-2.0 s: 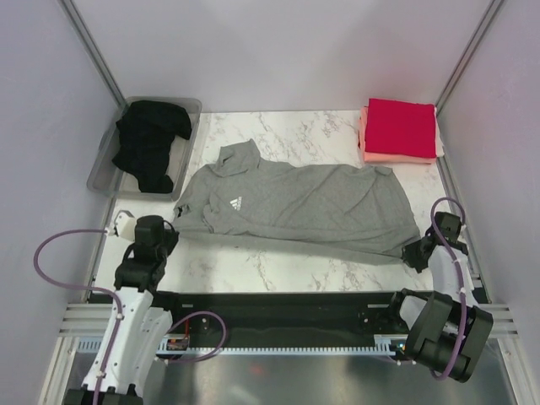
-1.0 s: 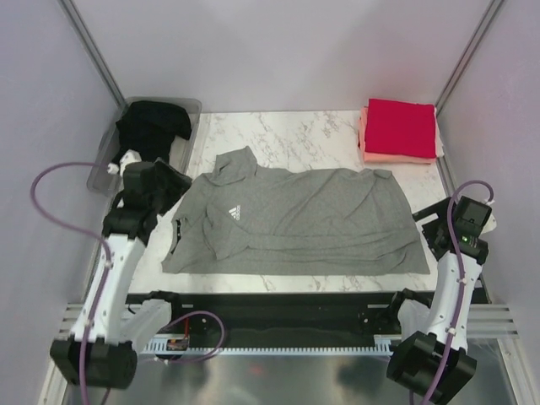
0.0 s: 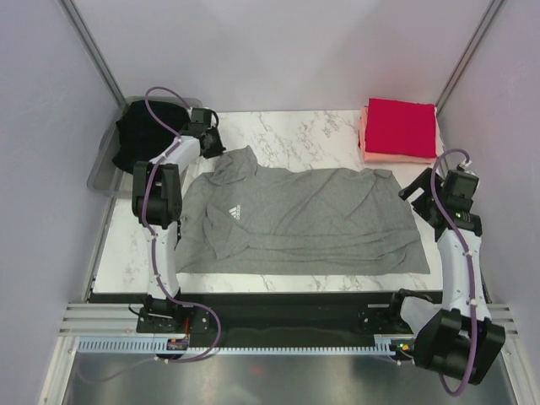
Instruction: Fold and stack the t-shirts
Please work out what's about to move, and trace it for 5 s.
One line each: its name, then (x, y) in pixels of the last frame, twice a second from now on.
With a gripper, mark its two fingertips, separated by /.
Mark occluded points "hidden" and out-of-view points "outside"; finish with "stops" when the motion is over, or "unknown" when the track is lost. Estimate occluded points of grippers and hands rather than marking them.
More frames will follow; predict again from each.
gray t-shirt: (295, 220) (295, 220) (295, 220) (295, 220) (295, 219) (295, 222) (295, 231) (295, 239) (295, 239) (295, 239) (294, 225)
robot's left gripper: (223, 153)/(223, 153) (223, 149)/(223, 149) (224, 152)/(224, 152) (224, 152)/(224, 152) (215, 149)/(215, 149) (191, 156)/(191, 156) (184, 198)/(184, 198) (172, 230)/(177, 224) (179, 238)/(191, 221) (213, 226)/(231, 216) (240, 180)/(256, 170)
robot's right gripper: (401, 192)/(422, 212) (380, 167)/(399, 179) (371, 164)/(387, 171) (374, 169)/(381, 172) (378, 168)/(378, 168) (385, 167)/(385, 167) (394, 177)/(394, 177) (393, 208)/(394, 209) (372, 196)/(395, 209) (353, 220)/(376, 230) (325, 243)/(346, 255)

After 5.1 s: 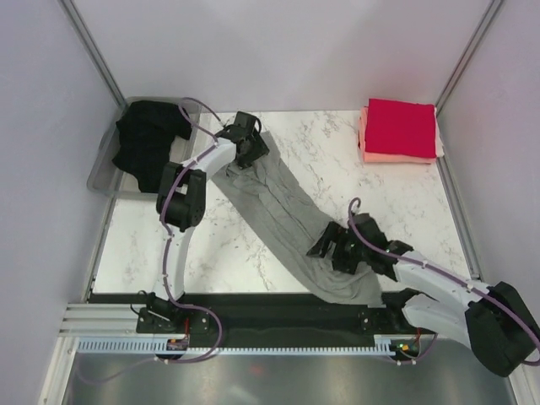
gray t-shirt: (294, 221) (286, 214) (286, 213) (286, 213) (289, 202) (289, 202) (289, 202) (289, 202) (288, 203) (285, 206) (282, 207)
robot's left gripper: (252, 165)/(267, 155) (280, 141)/(298, 131) (223, 115)/(248, 106) (199, 216)/(224, 213) (201, 226)/(225, 225) (216, 237)/(238, 233) (259, 278)/(283, 278) (286, 281)/(294, 281) (284, 281)/(284, 281) (283, 281)/(283, 281) (268, 288)/(268, 288)
robot's right gripper: (308, 254)/(328, 266) (266, 256)/(290, 261) (271, 181)/(297, 183) (265, 167)/(284, 173) (263, 137)/(276, 145) (278, 126)/(296, 133) (342, 235)/(368, 246) (346, 247)/(372, 260) (342, 254)/(362, 264) (344, 262)/(344, 262) (337, 273)/(337, 273)

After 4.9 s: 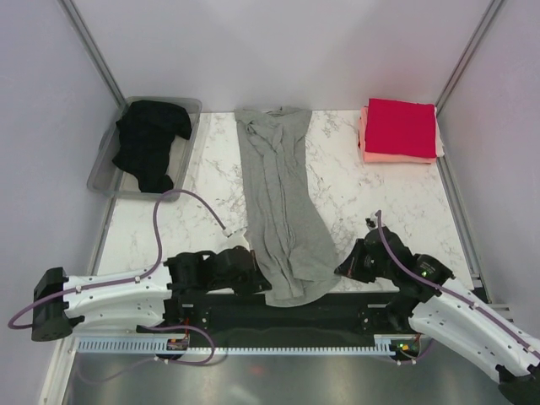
gray t-shirt: (283, 208) (278, 192) (276, 175) (277, 172) (277, 171) (277, 171) (277, 171) (276, 165) (275, 159) (272, 194) (271, 193)
robot's left gripper: (270, 286)/(270, 286) (264, 251)/(264, 251) (253, 194)/(253, 194) (249, 179)/(249, 179) (234, 166)/(248, 157) (239, 222)/(254, 215) (248, 236)/(261, 229) (254, 229)/(254, 229) (243, 196)/(243, 196) (236, 261)/(236, 261) (240, 255)/(240, 255)
robot's right gripper: (336, 272)/(336, 272) (326, 232)/(326, 232) (316, 181)/(316, 181) (307, 163)/(307, 163) (300, 141)/(321, 146) (314, 210)/(332, 216) (307, 214)/(318, 219) (313, 221)/(313, 221) (319, 188)/(319, 188) (312, 245)/(312, 245) (310, 242)/(310, 242)

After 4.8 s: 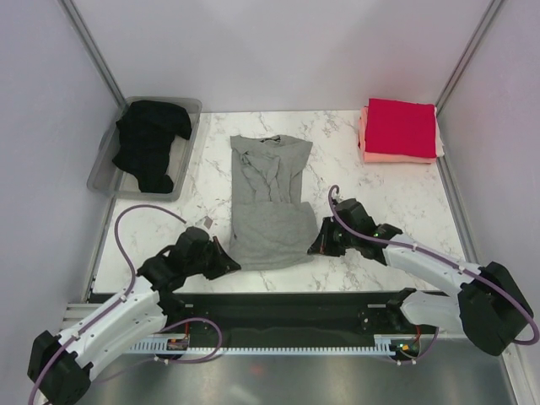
gray t-shirt: (271, 203) (271, 179) (270, 171) (269, 168) (269, 169) (269, 169) (269, 169) (273, 169) (319, 159) (354, 145) (370, 126)
robot's left gripper: (239, 267)/(239, 267) (243, 207)/(243, 207) (236, 149)/(236, 149) (233, 141)/(250, 128) (211, 158)/(232, 145) (186, 214)/(211, 207) (180, 225)/(205, 219) (175, 222)/(201, 215) stops
robot's right gripper: (310, 252)/(310, 252) (305, 196)/(305, 196) (299, 148)/(299, 148) (287, 138)/(304, 149) (297, 141)/(317, 149) (293, 146)/(311, 154) (284, 150)/(294, 154) (296, 154)/(296, 154) (328, 129)/(328, 129) (357, 111)/(357, 111) (374, 91)/(374, 91)

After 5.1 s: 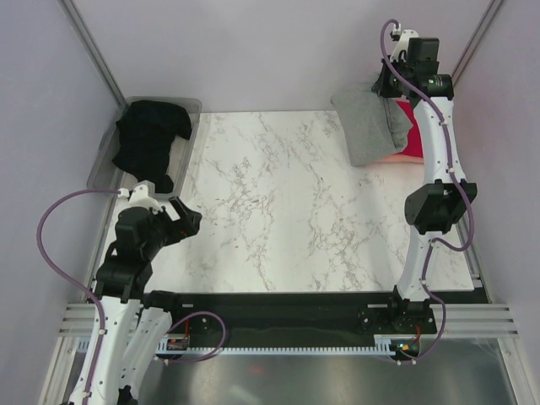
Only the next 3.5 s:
gray t-shirt: (371, 123) (382, 115) (390, 106) (396, 115) (397, 121) stops
robot's right gripper: (376, 88)/(376, 88) (394, 76)/(394, 76) (403, 69)/(403, 69) (412, 82)/(412, 82) (420, 94)/(438, 103) (458, 82)/(480, 100) (380, 111)/(406, 124) (324, 216)/(347, 222)

